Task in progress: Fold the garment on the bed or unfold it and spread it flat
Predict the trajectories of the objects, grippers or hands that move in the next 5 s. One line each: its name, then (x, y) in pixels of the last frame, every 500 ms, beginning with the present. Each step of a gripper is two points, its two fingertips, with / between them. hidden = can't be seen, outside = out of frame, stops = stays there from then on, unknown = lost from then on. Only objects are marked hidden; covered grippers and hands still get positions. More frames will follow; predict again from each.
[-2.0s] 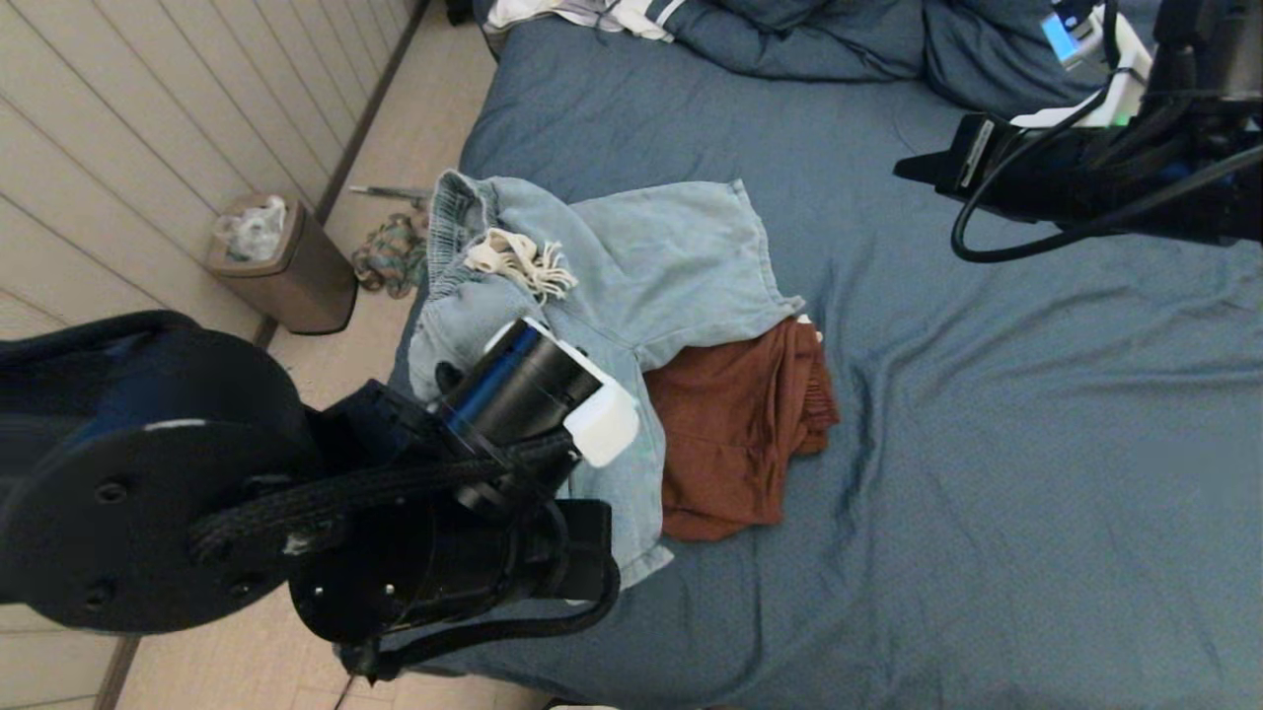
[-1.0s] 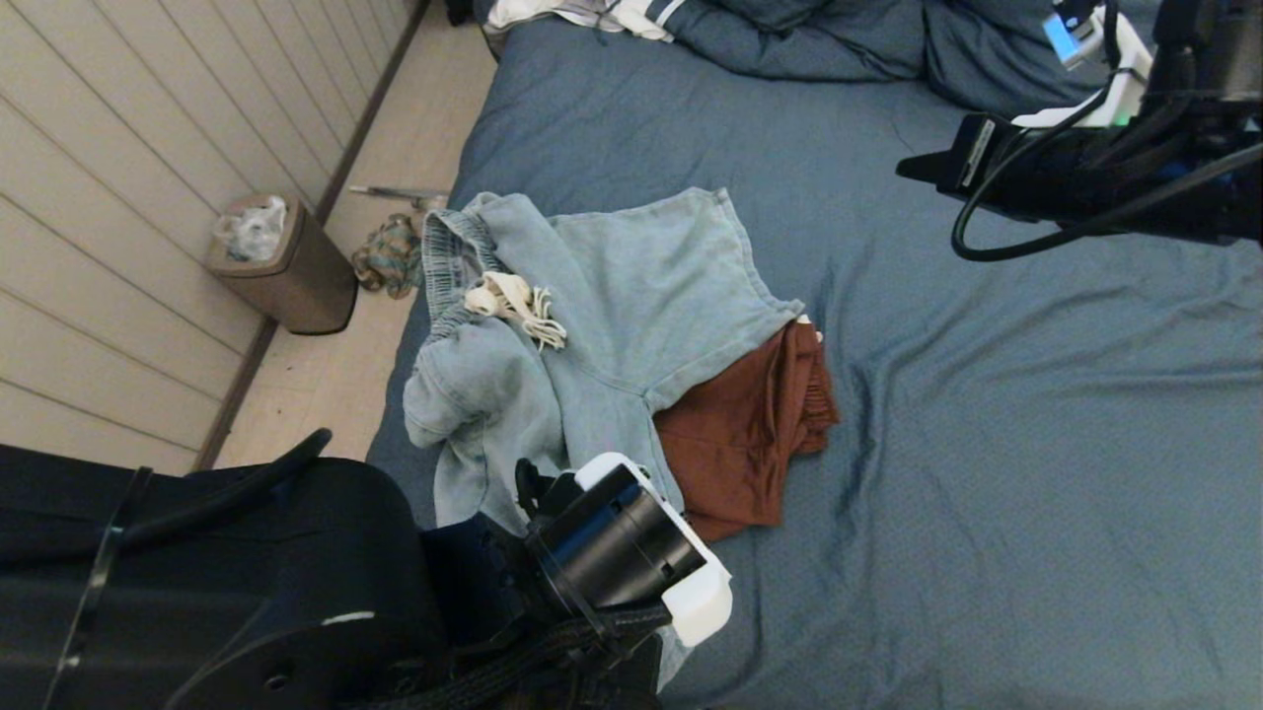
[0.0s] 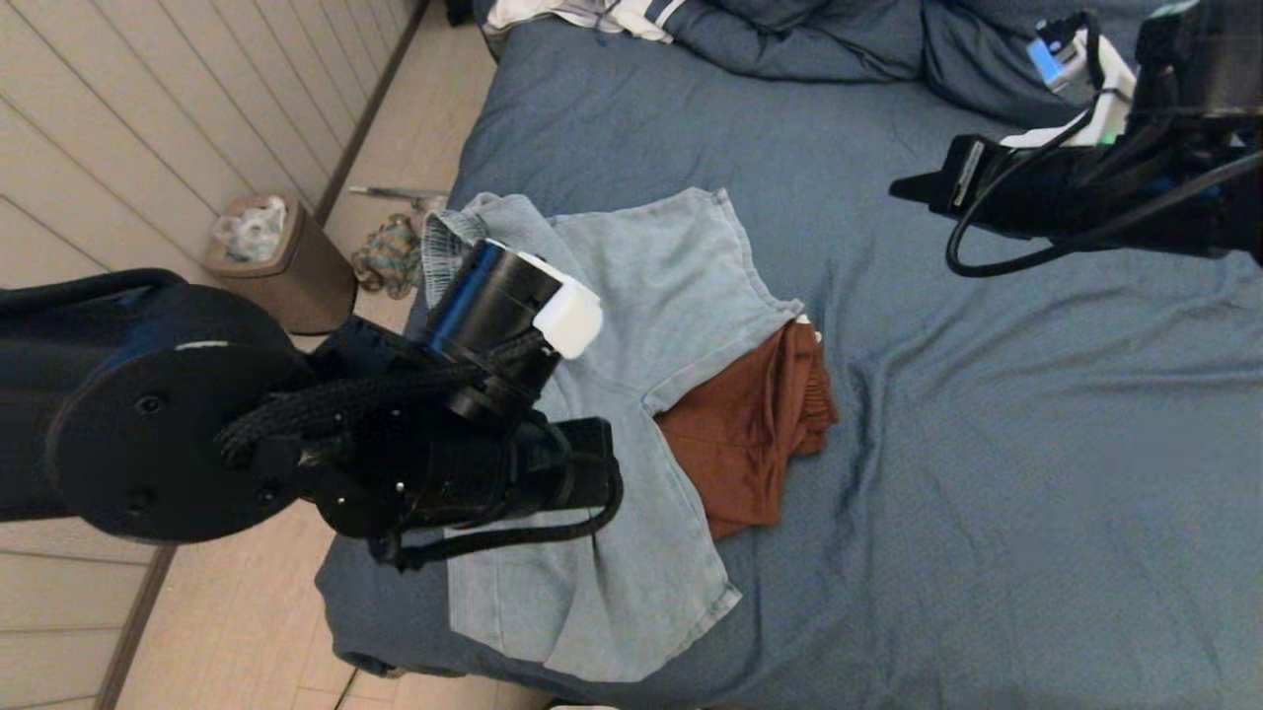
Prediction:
rust brown shorts: (726, 428) (726, 428) (726, 428) (726, 428) (726, 427) (728, 422) (748, 408) (882, 375) (1013, 323) (1065, 374) (1106, 443)
robot's left gripper: (556, 472)/(625, 467) (525, 437)/(527, 436) (486, 437)/(488, 436) (487, 437)/(489, 437) (490, 439)/(491, 439) (494, 448)/(496, 448) (497, 456)/(499, 455) (504, 457)/(506, 457) (529, 437)/(531, 436) (586, 382)/(588, 381) (624, 404)/(626, 403)
robot's right gripper: (896, 185)/(898, 186) (860, 310)/(863, 311) (820, 403)/(842, 404) (784, 426)/(842, 427) (750, 412)/(818, 412) (765, 411)/(800, 410) (804, 381)/(826, 381) (948, 359)/(972, 360) (1086, 307)/(1113, 311) (1153, 312)/(1184, 320) (1176, 396)/(1211, 404)

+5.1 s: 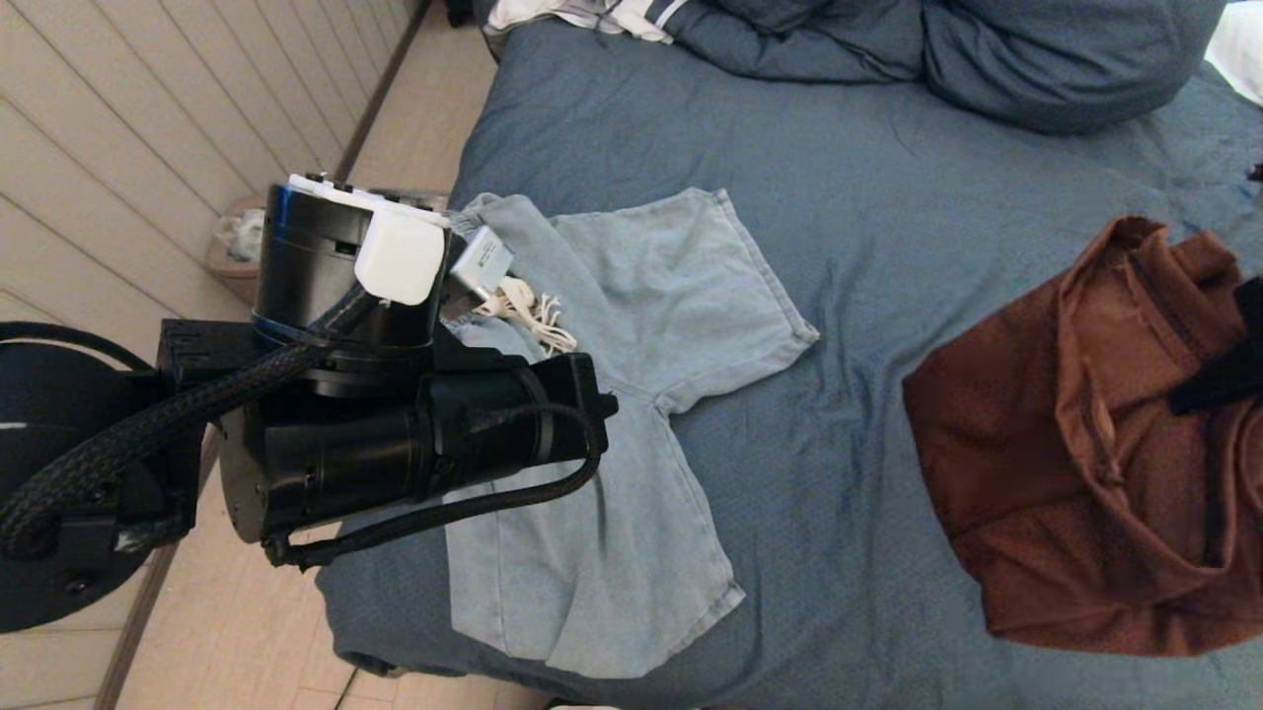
rust brown shorts: (1111, 452) (1030, 469) (950, 487) (874, 502) stops
robot's left gripper: (623, 405)/(626, 405) (624, 416)/(626, 416) (625, 428)/(627, 428) (631, 433)/(633, 433) (628, 435)/(630, 435) (627, 427)/(630, 426) (609, 423)/(611, 423) (507, 377)/(509, 377) (495, 396)/(497, 395) (496, 406)/(498, 405) (503, 415)/(504, 414)
robot's right gripper: (1182, 402)/(1218, 409) (1161, 421)/(1186, 414) (1096, 536)/(1097, 518) (941, 466)/(962, 441) (971, 423)/(1010, 406) (1001, 375)/(1036, 370) (1024, 382)/(1026, 383) (985, 371)/(987, 371) (950, 363)/(973, 364) (907, 364)/(943, 362) (896, 380)/(916, 378)

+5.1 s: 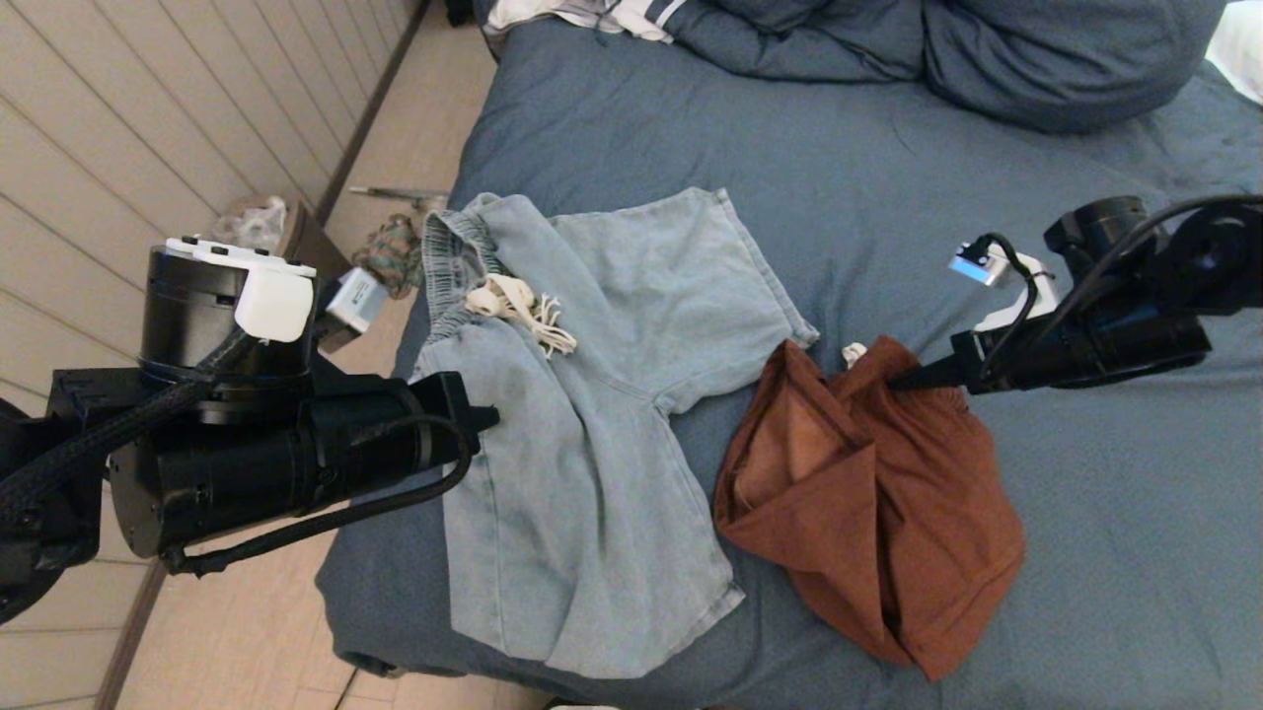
rust brown shorts: (874, 499) (869, 504) (851, 525) (841, 537) (831, 550) (831, 550) (831, 550) (831, 550) (831, 550) (833, 544) (835, 538)
robot's left gripper: (502, 416)/(504, 415) (500, 414)/(502, 413) (489, 401)/(490, 401) (489, 401)/(490, 400) (494, 406)/(496, 405) (519, 396)/(520, 395) (617, 349)/(619, 348) (704, 390)/(706, 389) (712, 400)/(714, 400) (721, 407)/(723, 407) (730, 411)/(732, 410)
robot's right gripper: (897, 385)/(903, 384) (891, 445)/(892, 445) (948, 636)/(949, 634) outside outside (985, 647)/(999, 599) (1045, 467)/(1047, 466) (1029, 455)/(1054, 454) (959, 456)/(1017, 458) (928, 425)/(954, 427) (926, 402)/(930, 402)

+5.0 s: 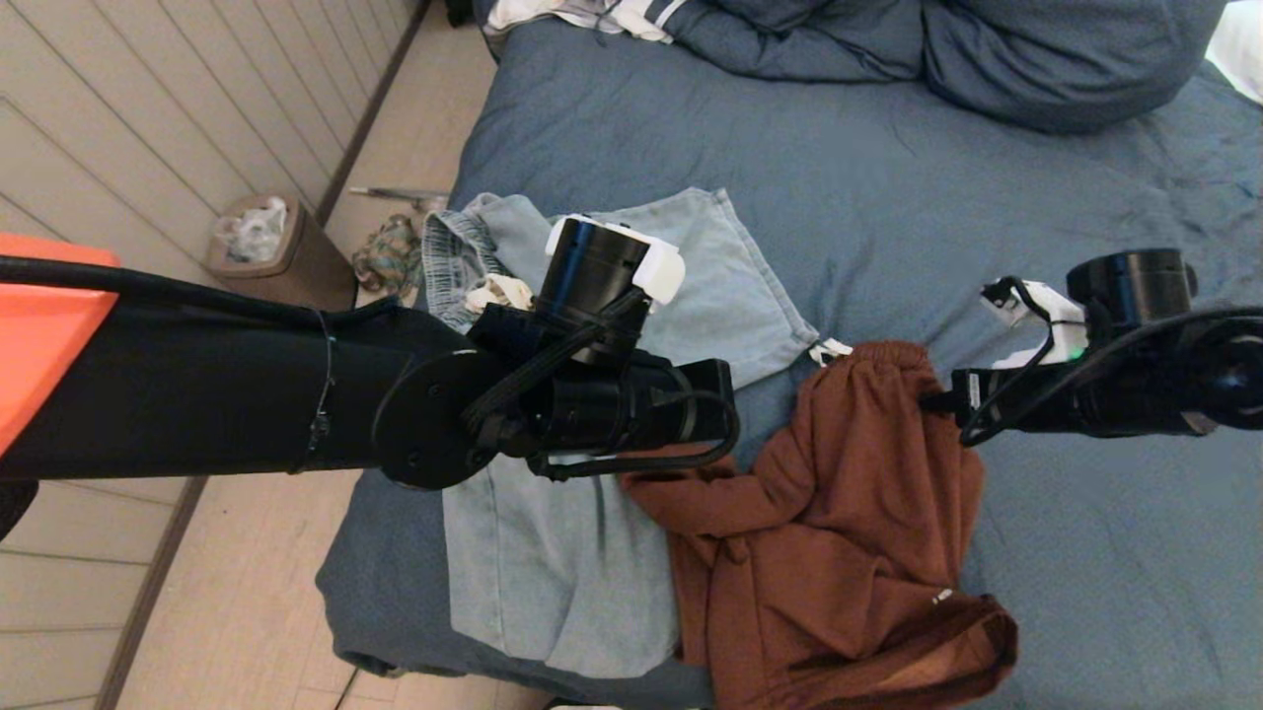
rust brown shorts: (835, 538) (813, 537) (790, 535) stops
robot's left gripper: (730, 411)/(732, 410) (727, 368)/(730, 367) (712, 307)/(715, 306) (712, 312)/(715, 311) (714, 318)/(717, 317) (708, 379)/(710, 378) (714, 380)/(717, 380) (651, 380)/(695, 366) (638, 383)/(709, 360) (649, 394)/(698, 380) (672, 380)/(674, 380)
robot's right gripper: (926, 402)/(930, 402) (829, 328)/(832, 328) (723, 317)/(727, 317) (681, 346)/(707, 342) (678, 331)/(744, 323) (832, 263)/(877, 268) (904, 274)/(907, 274) (901, 284)/(904, 284) (892, 311)/(894, 312) stops

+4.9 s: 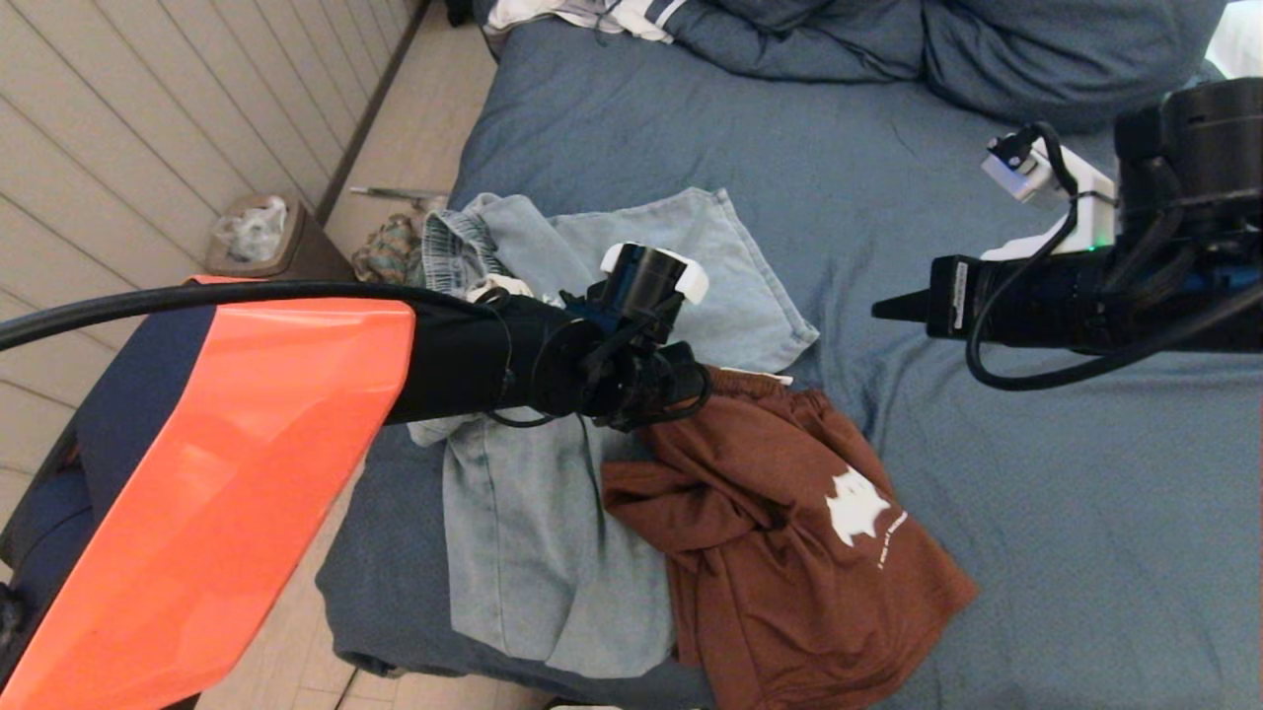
rust brown shorts: (783, 540) (778, 527) (754, 527) (721, 528) (671, 534) (606, 577) (578, 606) (567, 614) (565, 610) (570, 602) (575, 595)
robot's left gripper: (673, 385)/(674, 385) (689, 332)/(691, 331) (677, 340)/(680, 340) (592, 409)/(595, 409) (510, 440)/(512, 440) (403, 562)/(406, 562) (369, 629)/(372, 630) (379, 632)/(381, 632) (390, 622)/(393, 623) (413, 577)/(416, 577) (435, 542)/(438, 542)
robot's right gripper: (881, 309)/(883, 309) (887, 336)/(890, 336) (869, 376)/(872, 376) (825, 399)/(828, 399) (762, 412)/(764, 412) (701, 453)/(704, 453) (655, 539)/(657, 538) (697, 695)/(700, 692) (735, 680)/(737, 677) (798, 562)/(801, 561) (770, 551)/(772, 549)

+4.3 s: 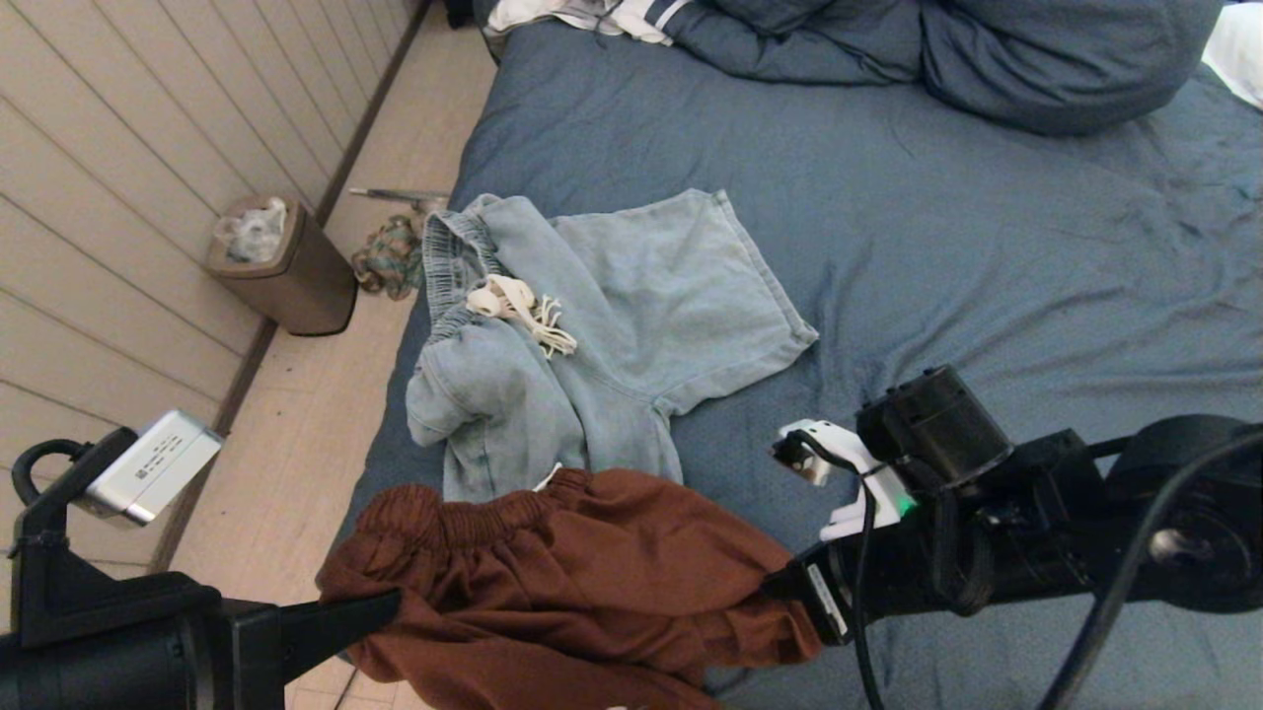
rust brown shorts: (568, 605) (573, 598) (577, 591) (580, 586) (580, 586) (567, 573) (560, 559) (554, 545) stops
robot's left gripper: (396, 602)/(398, 603) (428, 546)/(431, 546) (437, 541)/(440, 541) (416, 555)/(419, 555) (417, 555)/(419, 556) (410, 530)/(413, 530) (394, 470)/(396, 469) (391, 467)/(394, 467) (388, 473)/(390, 473) stops
robot's right gripper: (771, 591)/(773, 589) (785, 549)/(787, 548) (737, 527)/(761, 516) (645, 495)/(699, 471) (632, 532)/(676, 508) (664, 509)/(666, 508) (684, 478)/(686, 477) (685, 487)/(700, 479) (688, 576)/(741, 534) (658, 597)/(725, 545) outside/(759, 651)

